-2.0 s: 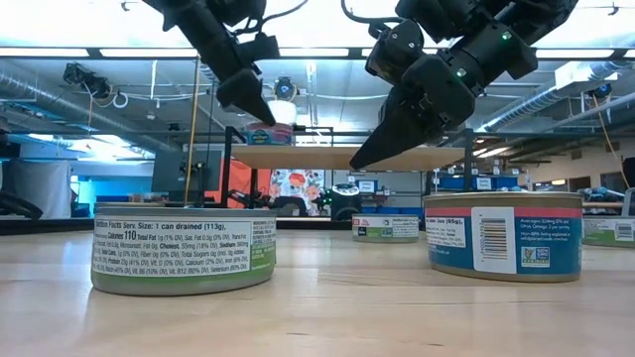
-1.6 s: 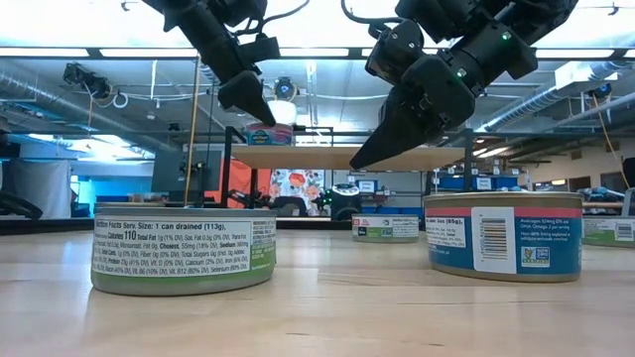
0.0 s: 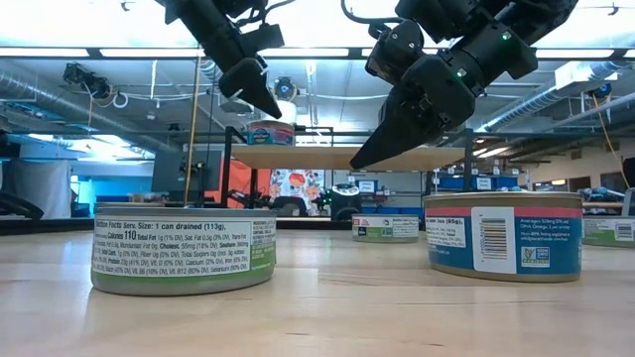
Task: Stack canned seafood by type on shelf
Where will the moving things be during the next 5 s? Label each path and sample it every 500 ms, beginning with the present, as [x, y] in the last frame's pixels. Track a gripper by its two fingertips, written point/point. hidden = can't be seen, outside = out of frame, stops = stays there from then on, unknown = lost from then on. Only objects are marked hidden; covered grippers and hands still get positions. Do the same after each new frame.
robot's left gripper: [280, 116]/[280, 117] [281, 128]/[281, 128] [272, 131]/[272, 131] [285, 104]/[285, 104] [305, 110]/[305, 110] [296, 118]/[296, 119] stops
robot's right gripper: [354, 166]/[354, 166] [353, 166]/[353, 166] [354, 166]/[354, 166] [354, 166]/[353, 166] [353, 164]/[353, 164] [350, 160]/[349, 160] [335, 141]/[335, 142] [334, 141]/[334, 142] [334, 141]/[334, 141] [328, 129]/[328, 130] [392, 124]/[393, 128]

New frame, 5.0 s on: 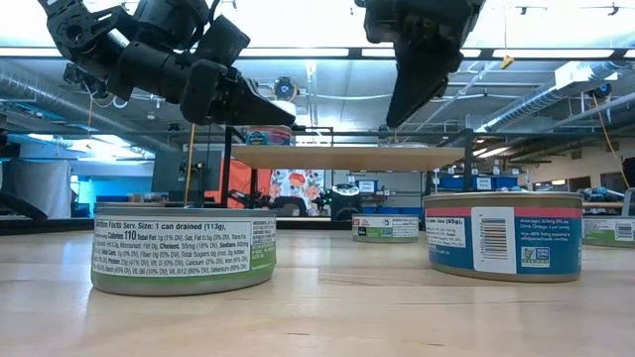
green and white tuna can: [386, 228] [386, 228] [386, 228] [386, 228] [385, 229] [384, 229] [383, 230] [378, 230] [373, 231] [366, 224] [356, 204]
robot's left gripper: [294, 119]/[294, 119] [292, 124]/[292, 124] [291, 127]/[291, 127] [290, 129]/[290, 129] [290, 130]/[289, 130] [289, 131]/[289, 131] [287, 136]/[287, 136] stops
robot's right gripper: [392, 124]/[393, 128] [383, 124]/[390, 130] [363, 134]/[385, 144] [364, 165]/[382, 171] [378, 192]/[401, 195] [394, 215]/[409, 219] [385, 200]/[394, 206] [373, 216]/[382, 221] [376, 220]/[377, 221] [374, 204]/[374, 204] [359, 171]/[359, 172]

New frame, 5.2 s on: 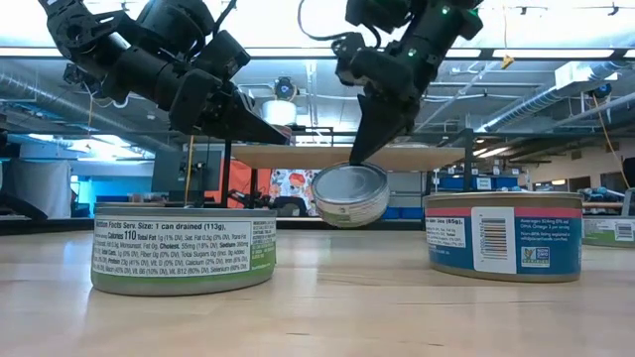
green and white tuna can: [350, 195] [354, 185] [374, 160] [398, 132] [408, 125] [408, 131] [409, 138] [408, 139] [411, 140] [423, 140] [427, 141]
robot's right gripper: [355, 162]/[355, 162] [357, 147]/[357, 147] [361, 87]/[361, 87] [404, 90]/[404, 90] [413, 107]/[414, 107] [420, 125]/[420, 125] [406, 118]/[410, 118] [398, 136]/[399, 136] [405, 140]/[405, 140] [419, 135]/[420, 135] [416, 127]/[416, 128]

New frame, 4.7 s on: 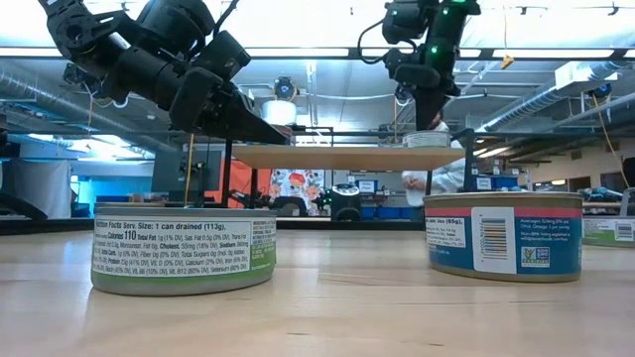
blue and pink seafood can: [503, 236] [503, 236] [503, 236] [503, 236] [503, 236] [503, 236] [503, 236] [503, 236] [503, 236] [503, 236] [465, 231]
robot's left gripper: [285, 139]/[285, 139] [285, 139]/[285, 139] [285, 141]/[285, 141] [285, 130]/[285, 130] [281, 111]/[281, 111] [279, 102]/[278, 102] [278, 105]/[277, 105] [276, 108]/[276, 108] stops
robot's right gripper: [420, 132]/[420, 132] [417, 118]/[417, 118] [419, 120]/[420, 120] [406, 98]/[406, 98] [368, 113]/[368, 113] [366, 122]/[366, 122] [368, 125]/[370, 128] [420, 133]/[418, 151] [462, 180]/[453, 198] [472, 190]/[462, 202] [480, 208]/[475, 213]

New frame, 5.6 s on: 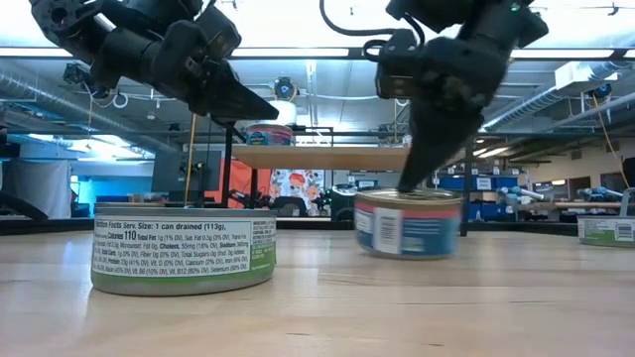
blue and pink seafood can: [408, 224] [385, 206] [363, 187] [344, 170] [344, 170] [335, 170] [305, 130] [313, 125] [327, 127] [339, 126] [347, 127]
robot's left gripper: [277, 113]/[277, 113] [292, 137]/[291, 130] [312, 145]/[313, 133] [313, 146]/[314, 129] [313, 146]/[314, 129] [292, 60]/[290, 44] [245, 64]/[243, 52] [242, 72]/[239, 62] [241, 76]/[238, 67] [241, 76]/[236, 66] [240, 82]/[234, 72]
robot's right gripper: [401, 190]/[402, 190] [368, 174]/[368, 174] [360, 156]/[360, 156] [349, 130]/[349, 129] [348, 129]/[348, 129] [343, 131]/[343, 131] [312, 104]/[312, 104] [308, 55]/[308, 56] [324, 81]/[326, 82] [327, 94]/[340, 101] [344, 110]/[355, 118]

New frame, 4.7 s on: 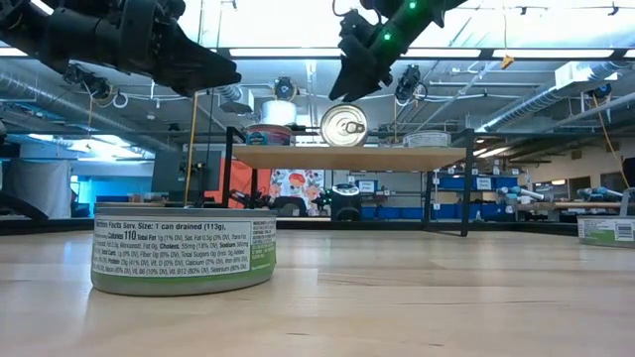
blue and pink seafood can: [344, 126] [349, 127] [346, 126] [303, 162] [275, 207] stops
robot's left gripper: [241, 76]/[235, 66] [240, 81]/[234, 72] [240, 81]/[234, 72] [240, 81]/[234, 72] [235, 96]/[228, 87] [233, 124]/[228, 113] [235, 135]/[233, 126] [235, 137]/[236, 129] [235, 137]/[237, 128] [234, 137]/[236, 129] [229, 147]/[227, 142]
robot's right gripper: [331, 100]/[344, 104] [345, 108]/[354, 118] [346, 109]/[353, 117] [319, 72]/[322, 77] [318, 82]/[320, 86] [321, 98]/[325, 102] [320, 118]/[323, 120] [316, 115]/[318, 117] [312, 110]/[315, 112] [308, 104]/[311, 107] [296, 86]/[299, 90]

